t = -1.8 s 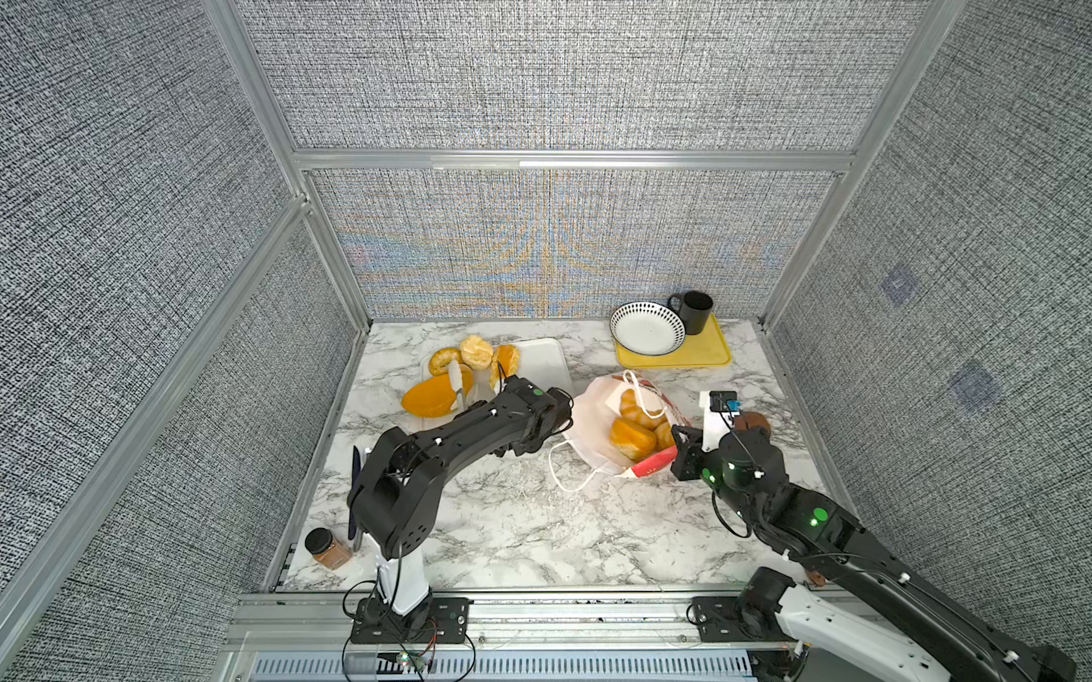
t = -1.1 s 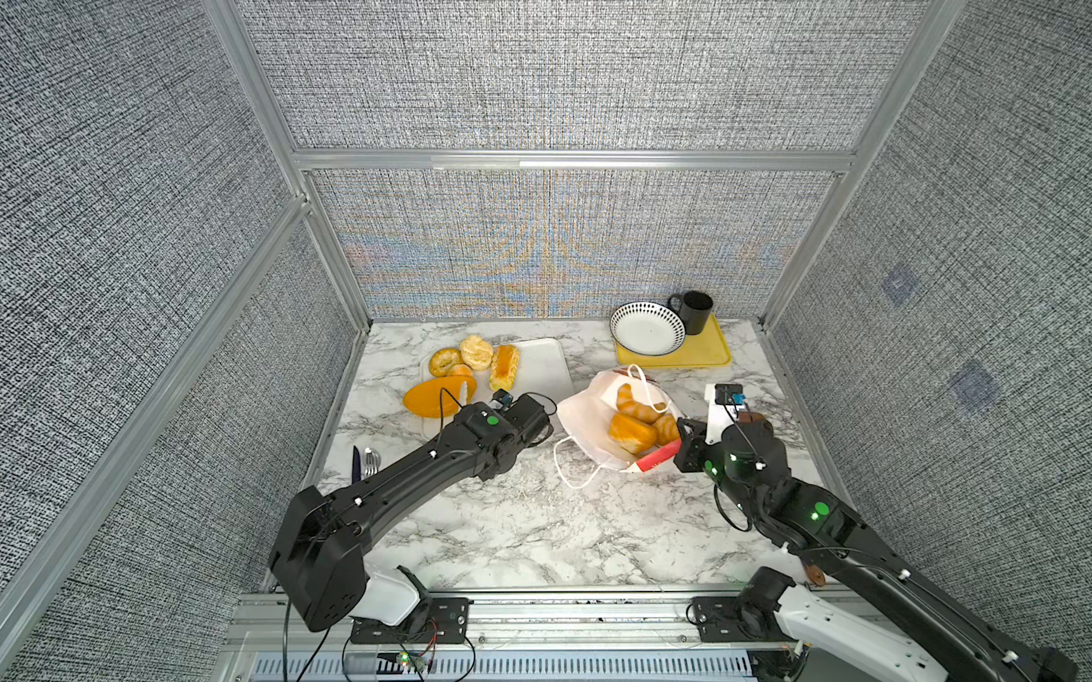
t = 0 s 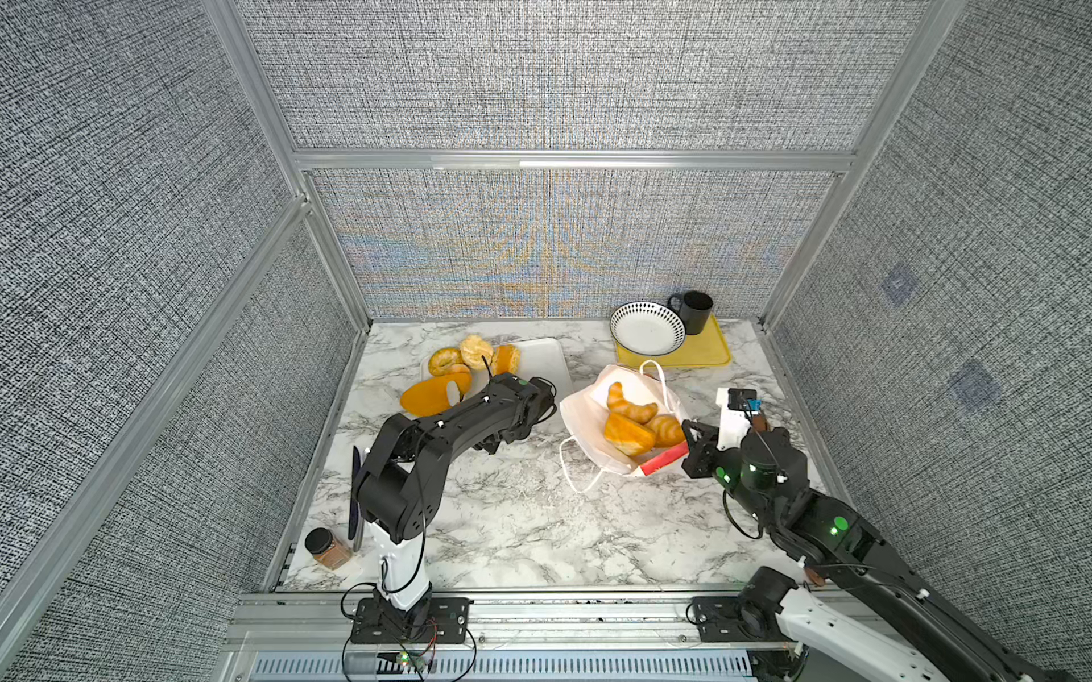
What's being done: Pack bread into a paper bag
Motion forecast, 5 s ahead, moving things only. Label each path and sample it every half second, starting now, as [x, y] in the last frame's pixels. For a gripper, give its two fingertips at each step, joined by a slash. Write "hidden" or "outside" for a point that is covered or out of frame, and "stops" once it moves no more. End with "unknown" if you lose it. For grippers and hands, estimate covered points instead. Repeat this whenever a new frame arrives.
red and white paper bag: [625, 421] [625, 425] [607, 412] [587, 402] [577, 399] [587, 399] [601, 397] [604, 402] [611, 409] [623, 417] [641, 421]
large oval orange loaf: [435, 392] [421, 365] [497, 362] [561, 370] [583, 378] [601, 382] [584, 401] [580, 392] [595, 393] [597, 412] [594, 445]
croissant: [630, 404] [638, 406] [619, 403] [606, 397] [615, 408] [625, 404] [631, 397] [635, 402] hidden hidden hidden
triangular orange pastry: [628, 433] [633, 435] [611, 425] [591, 415] [585, 417] [599, 416] [618, 414] [614, 414] [617, 418] [626, 424] [641, 429]
robot's left gripper: [451, 428]/[457, 433] [429, 417]/[441, 420] [440, 428]/[453, 431] [497, 457]/[506, 464] [524, 454]/[533, 457] [539, 449]/[552, 455] [526, 444]/[544, 451] [528, 438]/[539, 443] [545, 434]/[557, 441] [551, 422]/[576, 438] [534, 406]/[560, 420]
robot's right gripper: [684, 422]/[686, 422] [681, 423]/[682, 423] [653, 411]/[654, 411] [627, 389]/[628, 389] [629, 393]/[630, 393] [637, 392]/[639, 392] [647, 390]/[649, 390] [646, 395]/[647, 395] [643, 403]/[644, 403] [654, 403]/[655, 403] [676, 399]/[677, 400]

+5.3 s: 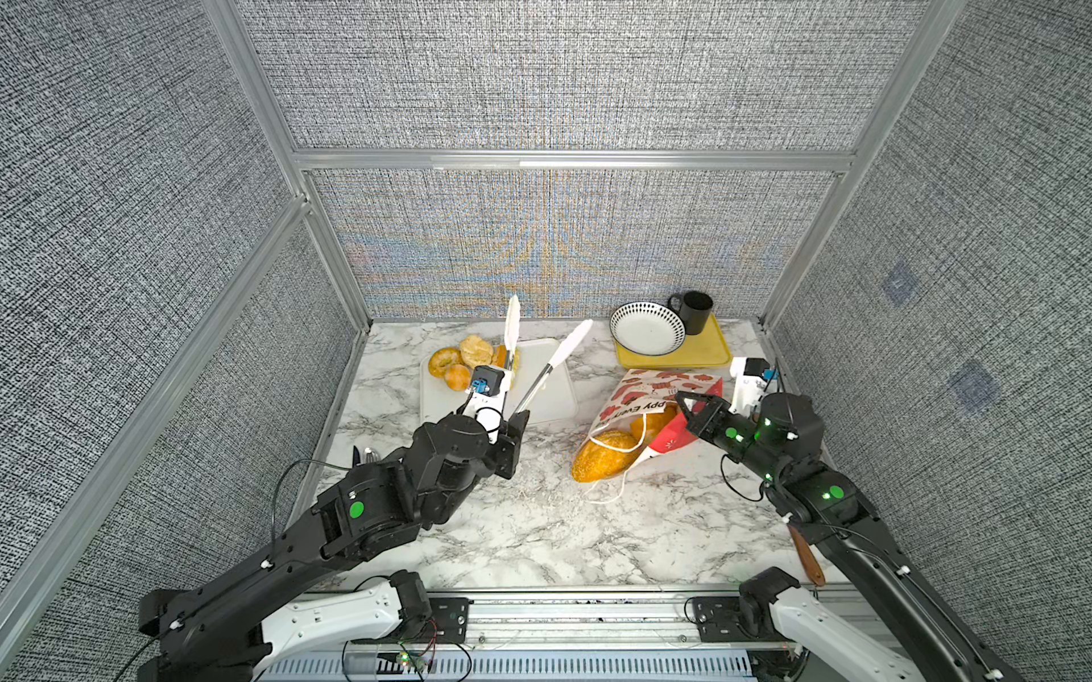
long ridged bread: [505, 367] [505, 367] [505, 367] [505, 367] [508, 362] [518, 370] [537, 401] [595, 459] [522, 407] [455, 384] [446, 380]
robot's left gripper: [501, 403]/[528, 414] [488, 409]/[516, 417] [485, 420]/[512, 423] [499, 415]/[521, 414] [505, 407]/[524, 406] [513, 413]/[523, 413] [502, 484]/[514, 487] [522, 538]/[531, 544] [463, 515]/[474, 520] [415, 501]/[427, 502] [414, 500]/[426, 501]
robot's right gripper: [677, 394]/[677, 394] [659, 410]/[667, 414] [620, 452]/[640, 451] [613, 453]/[640, 448] [630, 449]/[657, 445] [628, 447]/[655, 443] [635, 433]/[661, 431] [628, 432]/[656, 429] [603, 474]/[638, 461] [583, 492]/[622, 472] [580, 506]/[620, 490]

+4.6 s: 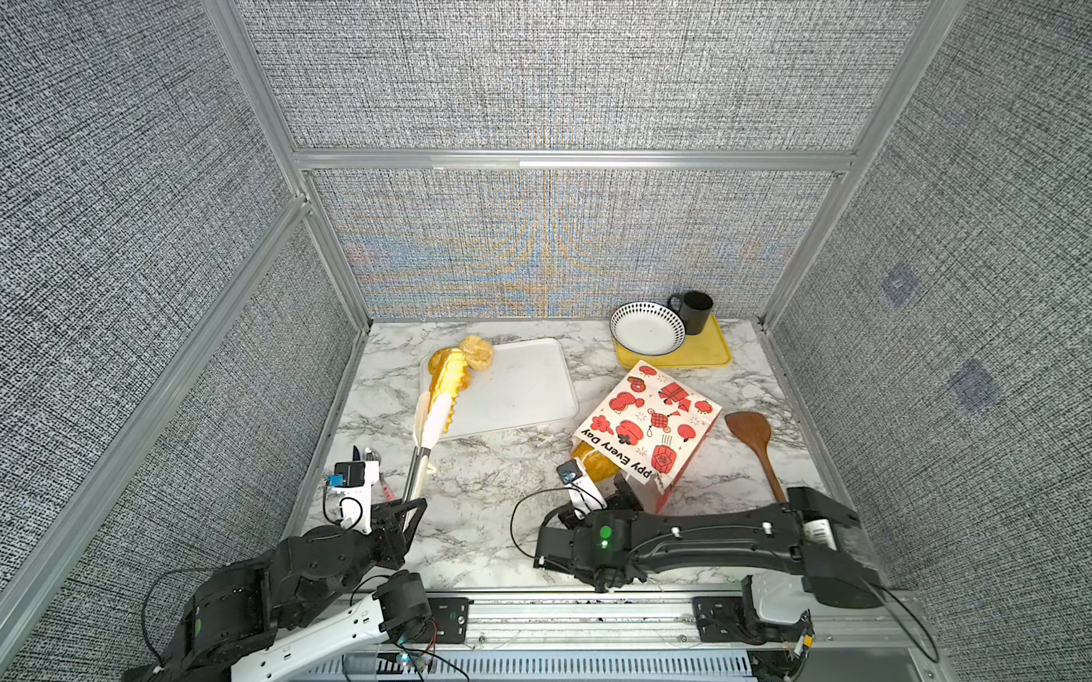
red and white paper bag: [647, 426] [647, 426] [647, 426] [647, 426] [647, 426] [640, 429] [627, 435] [614, 440] [600, 450] stops
large oval orange loaf: [599, 459] [599, 459] [599, 459] [599, 459] [599, 459] hidden hidden hidden hidden hidden [573, 430]
long ridged bread: [447, 380] [446, 380] [446, 380] [448, 380] [450, 380] [451, 377] [452, 372] [454, 366] [452, 363] [461, 366] [465, 367]
robot's right gripper: [580, 495]/[619, 475] [582, 505]/[622, 490] [578, 522]/[617, 504] [586, 524]/[621, 507] [596, 507]/[624, 495] [603, 490]/[605, 489] [596, 449]/[598, 448] [643, 342]/[645, 341] [616, 375]/[618, 375] [617, 365]/[620, 364] [584, 425]/[586, 424]

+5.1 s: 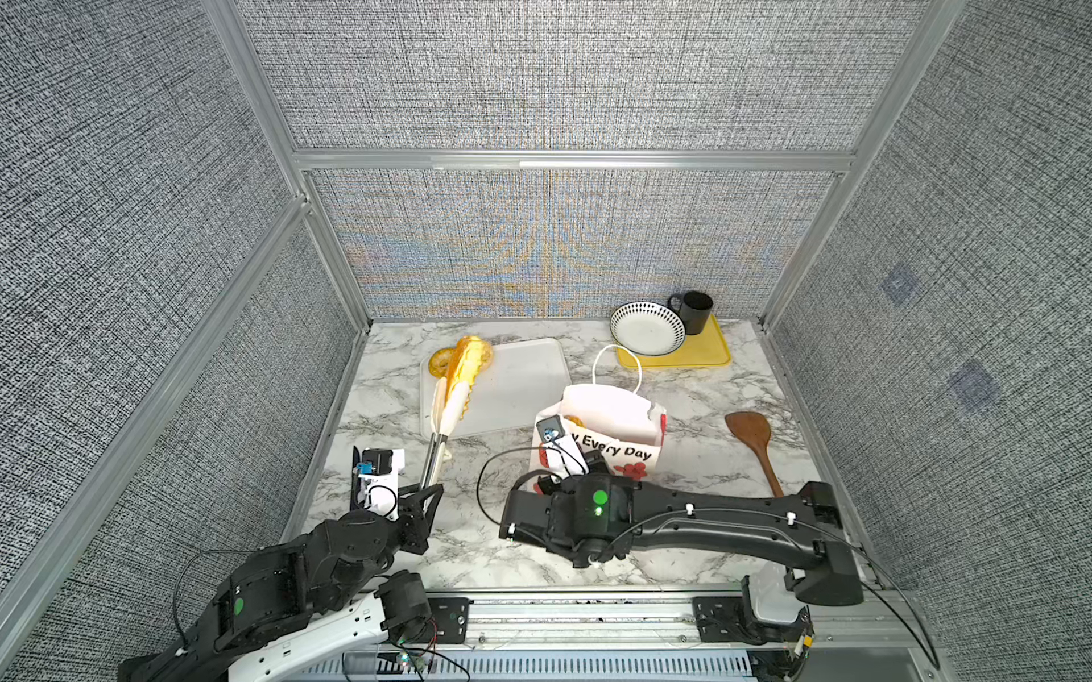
red and white paper bag: [599, 448] [594, 465] [589, 482] [589, 484] [589, 484] [589, 484] [597, 477] [626, 442] [652, 429] [662, 428] [664, 428]
large oval orange loaf: [573, 430] [565, 462] [556, 473] [555, 474] [555, 474] [555, 474] [565, 464] [606, 424] [638, 406] [646, 405] [647, 406]
long ridged bread: [466, 367] [469, 367] [471, 361] [469, 358] [463, 357] [462, 358] [462, 358] [472, 362] [549, 359] [642, 339] [677, 329]
triangular orange pastry: hidden [606, 472] hidden [599, 486] [599, 486] [599, 486] [603, 485] [629, 453] [655, 437] [664, 435] [665, 435]
robot's left gripper: [430, 486]/[443, 488] [432, 484]/[444, 486] [435, 478]/[448, 480] [435, 478]/[447, 480] [431, 477]/[444, 479] [430, 478]/[443, 480] [430, 477]/[443, 479] [434, 479]/[447, 481] [484, 470]/[497, 476] [566, 447]/[578, 454] [616, 424]/[629, 429]
robot's right gripper: [575, 446]/[577, 445] [547, 466]/[577, 455] [568, 427]/[609, 414] [593, 357]/[647, 343] [585, 370]/[632, 352] [586, 394]/[620, 380] [620, 373]/[623, 372] [672, 349]/[674, 349] [665, 353]/[685, 353] [684, 333]/[727, 339] [734, 336]/[778, 347]

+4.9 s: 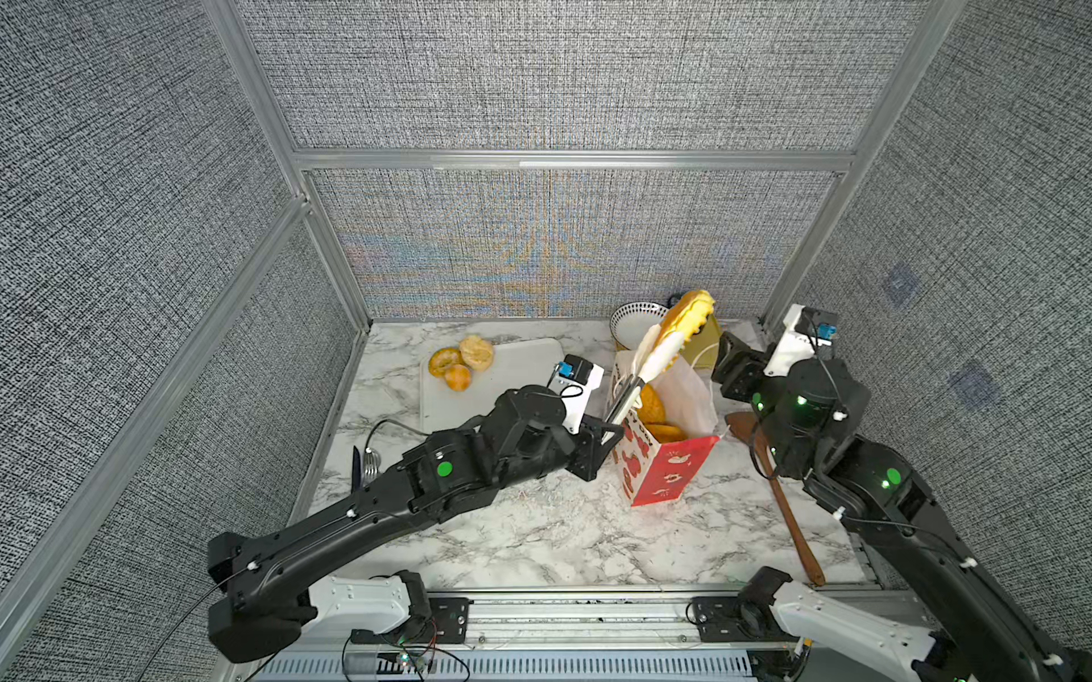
long ridged bread: [681, 322] [660, 356] [657, 398] [660, 415] stops
small golden roll: [457, 377] [457, 377] [457, 377] [457, 377] [457, 377] [457, 377] hidden hidden hidden [449, 343] [560, 322]
pale round bun: [476, 353] [476, 353] [476, 353] [476, 353] [476, 353] [476, 353] [476, 353] [479, 351] [508, 360] stops
robot's left gripper: [609, 425]/[622, 431] [604, 442]/[617, 446] [601, 454]/[616, 460] [584, 435]/[601, 442] [465, 404]/[483, 402] [473, 420]/[488, 415] [463, 411]/[478, 404] [461, 408]/[475, 399] [466, 416]/[474, 411] [455, 403]/[465, 398] [533, 380]/[544, 381]
robot's right gripper: [725, 334]/[769, 345] [745, 343]/[789, 355] [728, 345]/[772, 355] [717, 347]/[760, 356] [653, 379]/[700, 379] [607, 431]/[652, 412] [659, 404]/[710, 398] [704, 395]/[760, 406] [712, 399]/[767, 411] [713, 401]/[766, 412] [723, 399]/[776, 413]

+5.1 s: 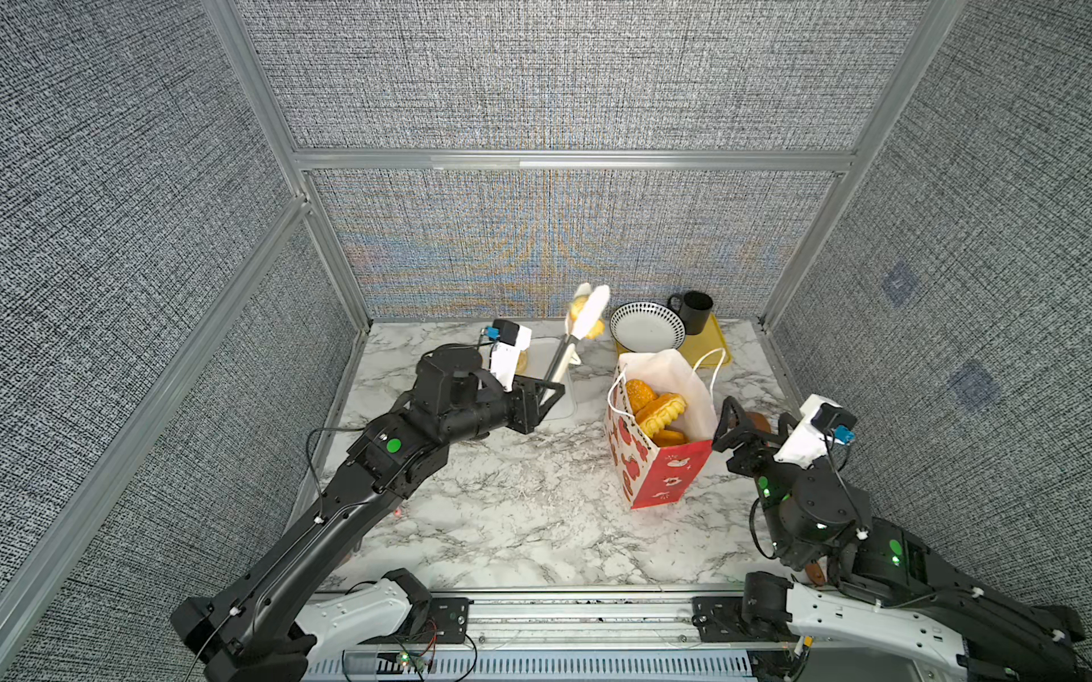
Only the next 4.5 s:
small golden roll: [585, 317] [674, 365] [665, 379] hidden hidden hidden hidden hidden hidden hidden
pale round bun: [510, 360] [510, 360] [510, 360] hidden hidden hidden hidden hidden hidden [542, 309]
robot's left gripper: [554, 386]/[564, 389] [622, 418]/[633, 424] [615, 417]/[631, 426] [593, 403]/[607, 412] [508, 364]/[524, 366] [507, 389]/[521, 389] [509, 392]/[525, 389] [502, 397]/[518, 396] [500, 404]/[510, 404] [528, 374]/[540, 375]

